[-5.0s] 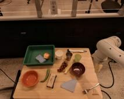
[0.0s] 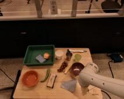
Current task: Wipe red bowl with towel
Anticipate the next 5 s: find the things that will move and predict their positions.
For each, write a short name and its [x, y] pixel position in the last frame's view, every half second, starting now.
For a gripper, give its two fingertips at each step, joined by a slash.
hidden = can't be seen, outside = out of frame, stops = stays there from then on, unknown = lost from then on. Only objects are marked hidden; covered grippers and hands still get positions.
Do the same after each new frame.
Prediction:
robot's right gripper: [84, 93]/[78, 78] [80, 94]/[74, 79] [78, 94]/[71, 80] [76, 93]/[69, 79] [75, 93]/[69, 79] [75, 93]/[68, 79] [75, 93]/[68, 80] [73, 89]/[70, 82] [73, 86]/[72, 83] stops

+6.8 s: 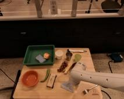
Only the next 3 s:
gray towel: [70, 86] [70, 86] [70, 85] [71, 84] [71, 84] [69, 83] [67, 82]
robot's right gripper: [75, 92]/[68, 79] [75, 92]/[68, 80] [73, 90]/[69, 83] [72, 87]/[71, 86] [72, 85]/[71, 85] [70, 84]/[70, 84] [69, 83]/[69, 82]

